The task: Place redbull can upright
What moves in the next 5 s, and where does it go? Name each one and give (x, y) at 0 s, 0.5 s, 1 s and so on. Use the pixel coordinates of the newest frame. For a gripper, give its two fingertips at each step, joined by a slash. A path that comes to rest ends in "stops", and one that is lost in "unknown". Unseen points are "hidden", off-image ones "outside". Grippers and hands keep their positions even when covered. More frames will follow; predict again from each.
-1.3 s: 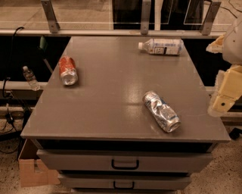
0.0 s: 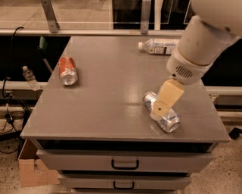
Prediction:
silver Red Bull can: (161, 111) (161, 111) (162, 111) (161, 108) (158, 96) (151, 83) (138, 68) (134, 63) (133, 63) (133, 67) (132, 73)
robot gripper: (155, 117)/(173, 82) (145, 117)/(169, 87) (145, 115)/(166, 95) (148, 110)/(163, 99) (145, 99)/(158, 89) (140, 87)/(150, 76) (127, 71)/(135, 59) (125, 66)/(131, 53) (125, 65)/(130, 53) (126, 69)/(130, 56) (126, 76)/(130, 63)

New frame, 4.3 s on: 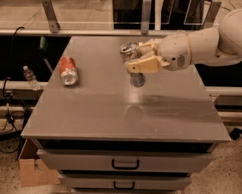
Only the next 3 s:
silver Red Bull can: (133, 64) (132, 71) (131, 78) (131, 85) (132, 88) (134, 90) (135, 89)
robot gripper: (126, 67)/(130, 54) (126, 73)/(130, 61) (126, 80)/(130, 67) (127, 88)/(130, 73) (135, 99)/(129, 71) (145, 105)/(130, 66) (152, 101)/(138, 60)

